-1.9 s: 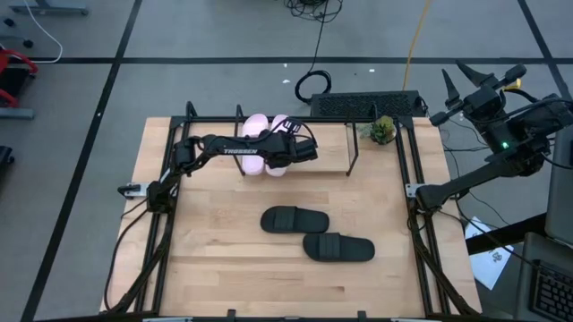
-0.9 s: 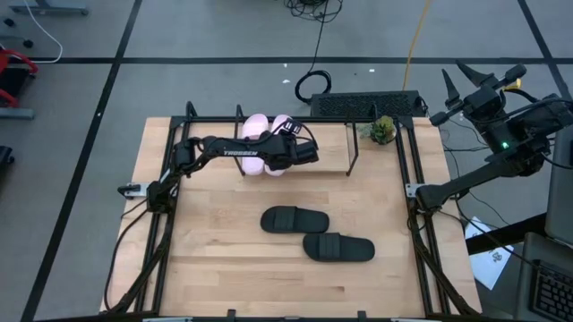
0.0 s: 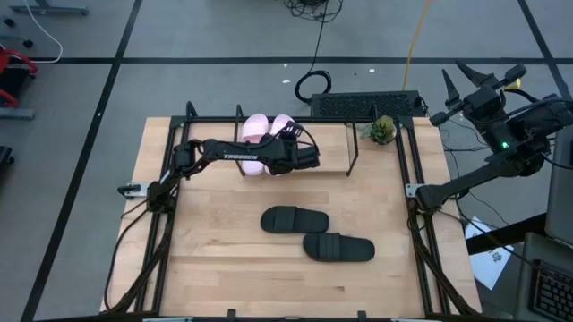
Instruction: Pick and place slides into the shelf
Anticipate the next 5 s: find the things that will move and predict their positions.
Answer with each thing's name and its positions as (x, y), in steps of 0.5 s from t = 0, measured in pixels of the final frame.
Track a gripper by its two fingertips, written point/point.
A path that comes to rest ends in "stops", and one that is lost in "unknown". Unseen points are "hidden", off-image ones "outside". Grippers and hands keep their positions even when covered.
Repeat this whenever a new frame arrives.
robot's left gripper: (283, 137)/(285, 133) (284, 139)/(286, 135) (285, 142)/(288, 138) (289, 149)/(292, 145) (315, 197)/(319, 196) (293, 260)/(297, 264) (265, 267)/(268, 271) (263, 269)/(266, 273) (261, 265)/(265, 269) (261, 259)/(266, 263) (261, 259)/(266, 263)
robot's right gripper: (442, 68)/(453, 61) (442, 68)/(453, 61) (442, 68)/(453, 61) (442, 68)/(453, 61) (438, 72)/(449, 65) (361, 172)/(364, 163) (322, 259)/(320, 254) (296, 252)/(294, 248) (291, 227)/(289, 224) (295, 224)/(289, 218) (295, 219)/(289, 213)

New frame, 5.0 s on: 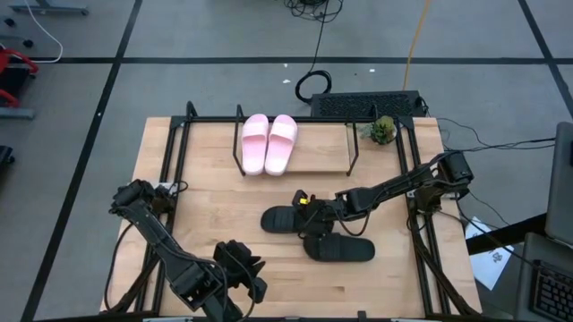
black slide sandal: (295, 220) (295, 220) (296, 215) (307, 192) (317, 170) (325, 148) (335, 146) stops
robot's left gripper: (261, 259)/(266, 263) (263, 256)/(267, 260) (264, 255)/(268, 258) (265, 252)/(269, 255) (256, 235)/(261, 238) (243, 226)/(248, 229) (244, 219)/(249, 223) (246, 215)/(251, 219) stops
robot's right gripper: (295, 219)/(289, 213) (288, 219)/(283, 214) (287, 206)/(286, 206) (307, 182)/(307, 182) (324, 152)/(324, 152) (333, 132)/(333, 132) (343, 134)/(343, 134) stops

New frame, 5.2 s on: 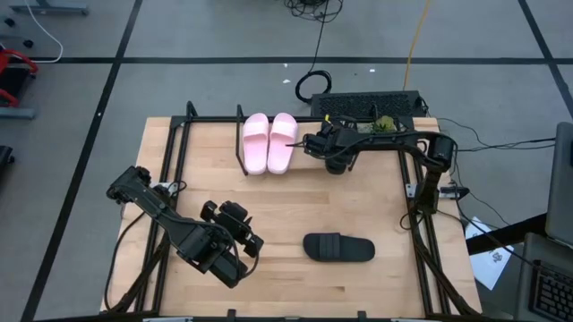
robot's right gripper: (340, 134)/(341, 134) (339, 139)/(341, 134) (343, 146)/(345, 136) (339, 150)/(341, 140) (340, 148)/(343, 137) (335, 180)/(336, 169) (336, 236)/(328, 226) (342, 240)/(333, 232) (336, 245)/(328, 237) (336, 242)/(328, 234) (330, 242)/(326, 236)

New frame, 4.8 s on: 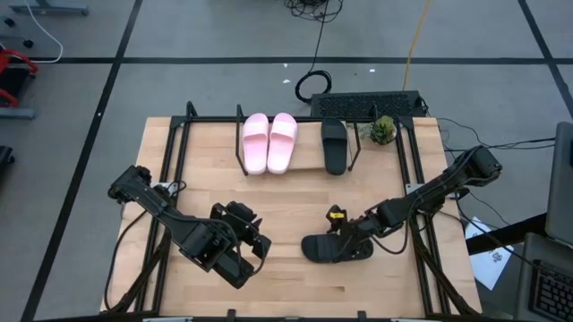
black slide sandal: (337, 249) (335, 247) (334, 243) (318, 193) (306, 141) stops
robot's left gripper: (257, 216)/(262, 219) (258, 215)/(262, 218) (258, 214)/(263, 218) (249, 205)/(254, 209) (227, 170)/(230, 175) (194, 137)/(198, 142) (187, 131)/(191, 136) (185, 125)/(189, 130) stops
robot's right gripper: (332, 243)/(325, 235) (329, 238)/(329, 237) (326, 231)/(326, 231) (318, 179)/(318, 179) (318, 132)/(318, 132) (317, 129)/(317, 129) (316, 130)/(316, 130) (321, 128)/(321, 128) (321, 131)/(321, 131) (320, 135)/(320, 135) (320, 131)/(320, 131)

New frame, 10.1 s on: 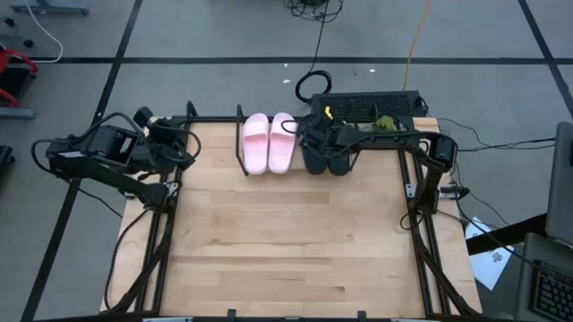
robot's left gripper: (186, 123)/(190, 128) (186, 123)/(190, 128) (186, 123)/(190, 128) (186, 123)/(190, 128) (186, 123)/(190, 128) (186, 123)/(190, 128) (186, 123)/(190, 128) (188, 123)/(192, 128) (196, 127)/(200, 132) (208, 133)/(211, 138) (212, 135)/(215, 140)
robot's right gripper: (321, 135)/(321, 135) (317, 136)/(319, 135) (315, 138)/(318, 137) (311, 141)/(315, 139) (310, 141)/(316, 138) (309, 141)/(316, 137) (309, 137)/(316, 134) (312, 127)/(318, 124) (308, 135)/(313, 132) (326, 171)/(331, 167) (350, 190)/(355, 185)

